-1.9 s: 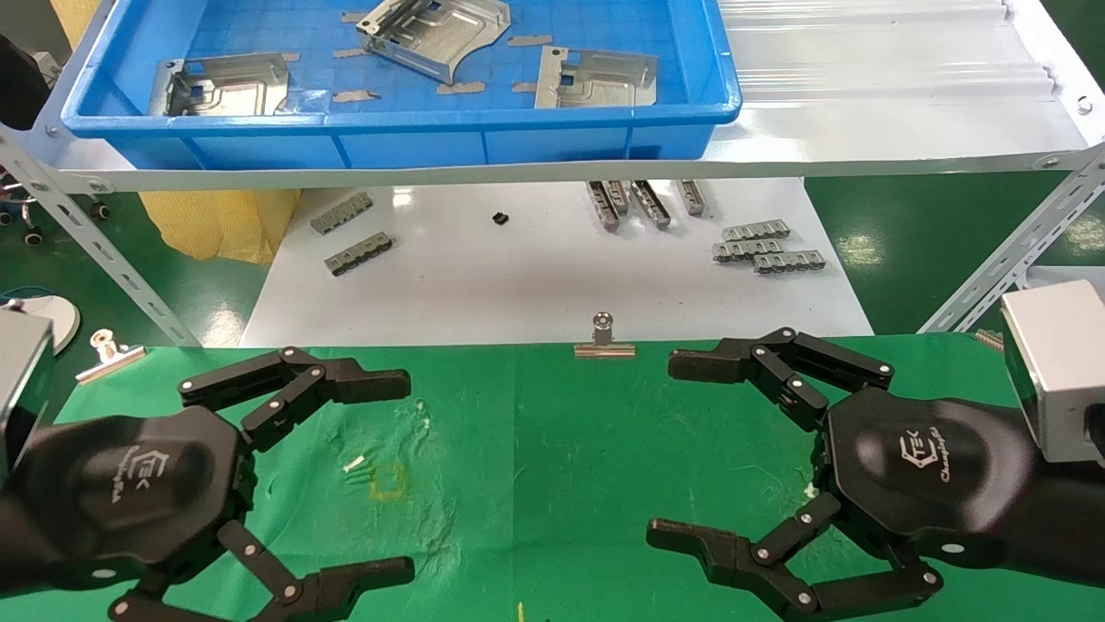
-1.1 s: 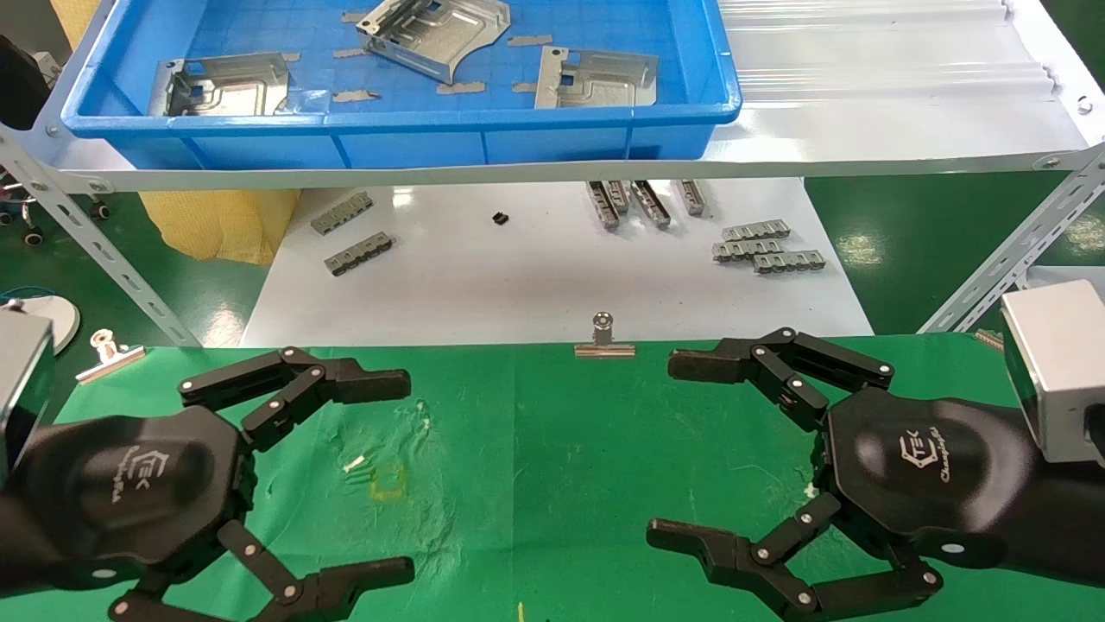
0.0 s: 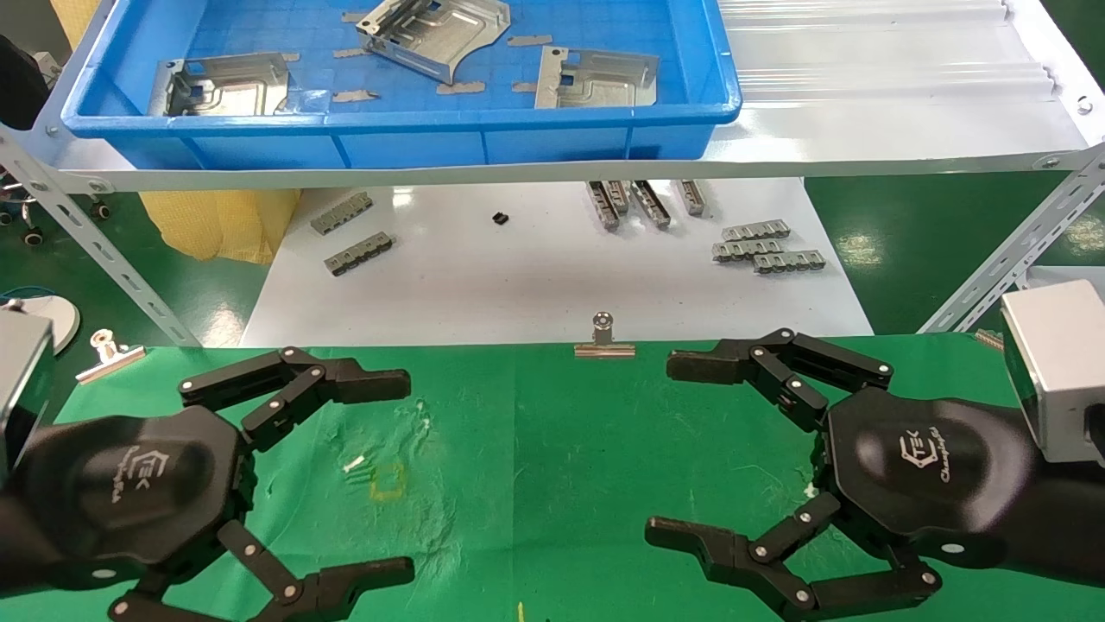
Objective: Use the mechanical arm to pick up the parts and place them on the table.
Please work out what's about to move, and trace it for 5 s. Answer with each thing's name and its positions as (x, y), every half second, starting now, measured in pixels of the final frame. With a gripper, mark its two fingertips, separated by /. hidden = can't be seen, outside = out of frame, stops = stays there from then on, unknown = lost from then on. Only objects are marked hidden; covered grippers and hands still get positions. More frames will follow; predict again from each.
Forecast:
robot's left gripper: (408, 546)/(404, 392) (408, 546)/(404, 392) (409, 542)/(404, 388) (441, 277)/(414, 163) outside outside outside outside outside outside outside
robot's right gripper: (658, 531)/(666, 365) (647, 512)/(655, 376) (632, 472)/(638, 405) (630, 445)/(631, 428) (630, 441)/(630, 432) (630, 444)/(631, 429) (632, 470)/(637, 406) (645, 509)/(653, 378) (658, 531)/(666, 365) stops

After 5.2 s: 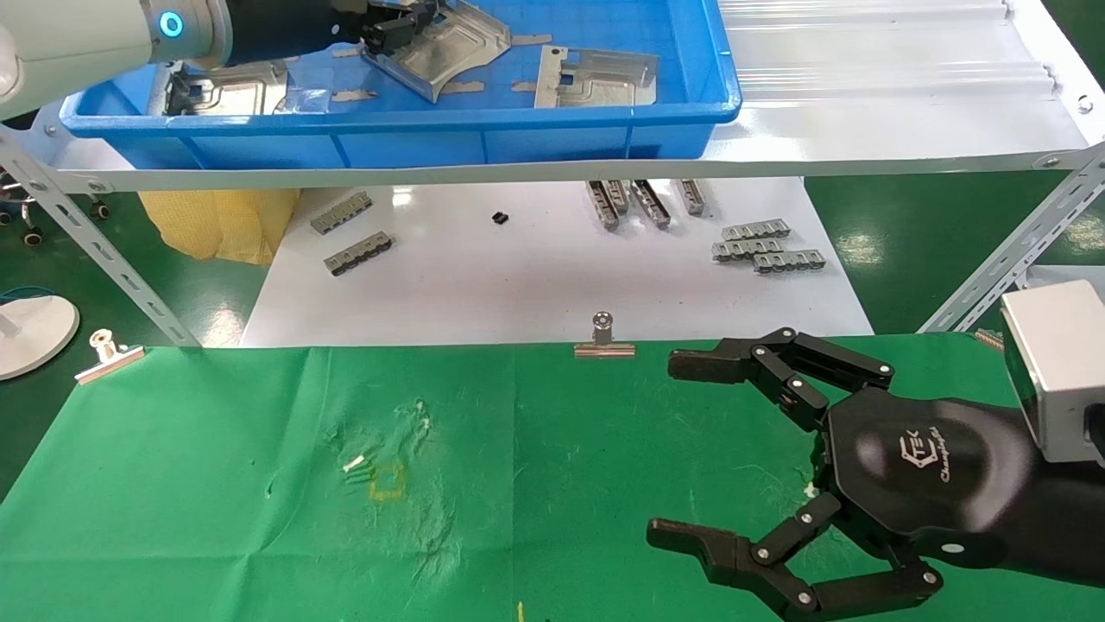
stamped metal plate: (435, 43) (433, 43) (441, 14) (466, 2) (501, 133) (459, 333) (406, 455) (390, 486) stops
robot's left gripper: outside (416, 8)/outside outside outside (516, 39)/(511, 24) (469, 279)/(469, 265) (422, 416)/(422, 405) (410, 439)/(411, 426) (428, 453)/(426, 423) (426, 450)/(415, 390) (426, 443)/(410, 364)

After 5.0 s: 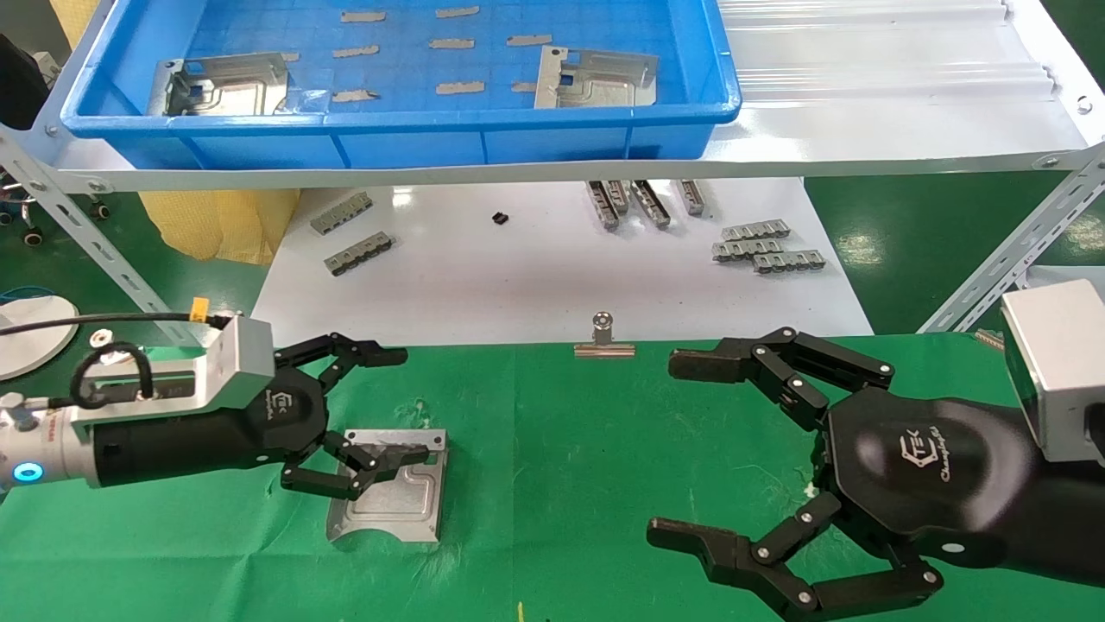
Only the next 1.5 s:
robot's left gripper: (426, 443)/(410, 364) (423, 433)/(405, 344) (417, 448)/(400, 343) (411, 498)/(401, 367)

